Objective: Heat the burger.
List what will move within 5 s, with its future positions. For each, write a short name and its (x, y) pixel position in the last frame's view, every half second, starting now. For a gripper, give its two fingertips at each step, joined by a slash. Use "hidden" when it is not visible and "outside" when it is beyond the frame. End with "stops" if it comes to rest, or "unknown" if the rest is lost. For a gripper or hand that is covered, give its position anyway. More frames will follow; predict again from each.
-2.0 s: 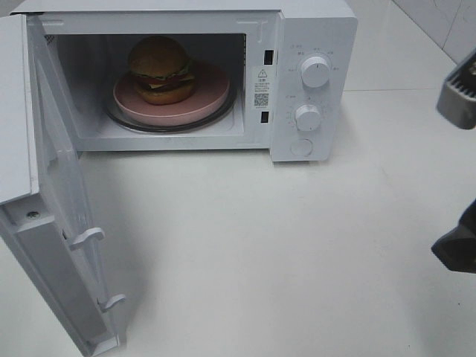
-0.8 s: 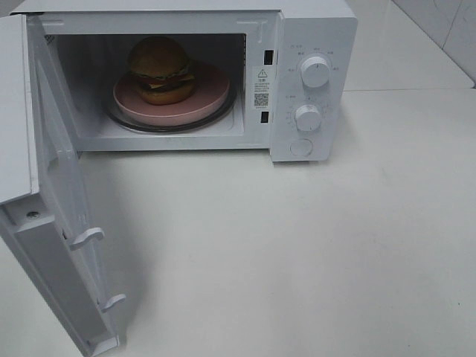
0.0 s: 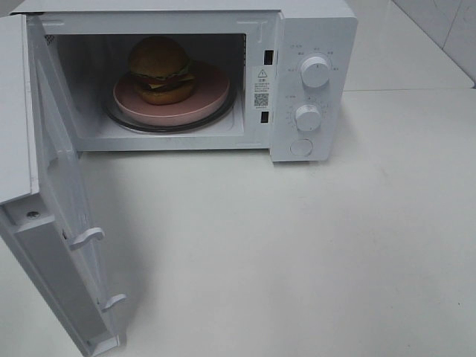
white microwave door: (52, 181) (52, 181) (52, 181) (52, 181) (52, 181) (52, 181) (52, 181) (52, 181) (52, 181) (83, 165) (127, 141)

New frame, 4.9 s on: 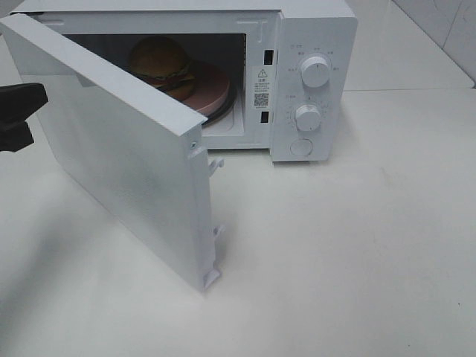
white microwave door: (123, 144) (139, 126) (155, 109) (152, 99) (150, 91) stops
left gripper: (43, 89)/(46, 98) (90, 86)/(92, 94) (137, 82)/(138, 90) (181, 71)/(183, 79) (204, 61)/(206, 68) (229, 66)/(231, 73) (225, 109)/(229, 114) (221, 151)/(226, 155) (187, 200)/(192, 202) (97, 212)/(104, 212) (36, 179)/(42, 178)

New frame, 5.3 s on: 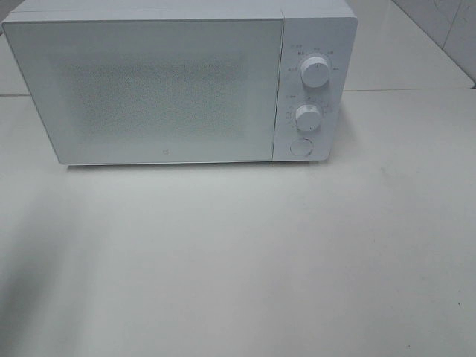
right gripper: outside outside outside outside outside outside outside (449, 68)/(454, 54) (426, 86)/(441, 70) (387, 111)/(419, 98) (350, 130)/(398, 123)

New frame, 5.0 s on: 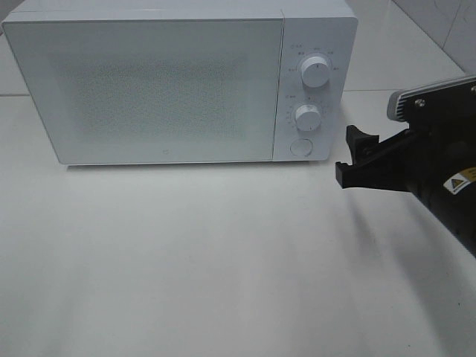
right gripper: (350, 130)/(398, 123) (318, 138)/(367, 132) (293, 129)/(342, 125) (282, 121)/(331, 120) (284, 114)/(332, 114) (284, 108)/(331, 109) (284, 109)/(330, 110) (286, 111)/(329, 112) (287, 114)/(328, 115) (292, 114)/(323, 115) (295, 113)/(320, 119)

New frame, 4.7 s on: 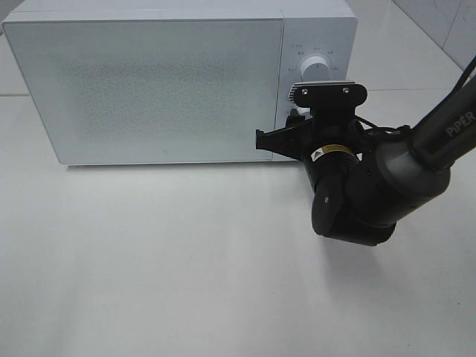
right gripper: (294, 115)/(321, 115) (295, 112)/(320, 121) (300, 109)/(314, 125) (305, 107)/(309, 128) (310, 105)/(304, 131) (310, 105)/(304, 131) (310, 105)/(303, 131) (310, 105)/(304, 131) (308, 104)/(305, 135) (316, 100)/(312, 143) (332, 105)/(336, 154)

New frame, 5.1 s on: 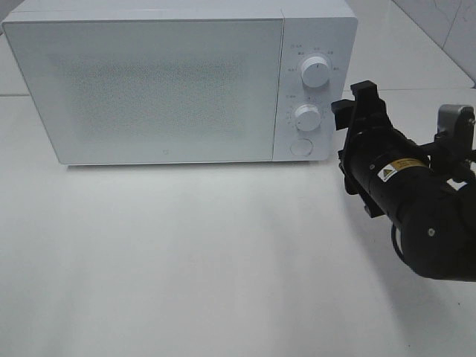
right gripper: (335, 107)/(342, 156) (301, 138)/(312, 159) (283, 179)/(296, 167) (341, 237)/(347, 228) (413, 249)/(416, 241) outside outside outside outside outside outside

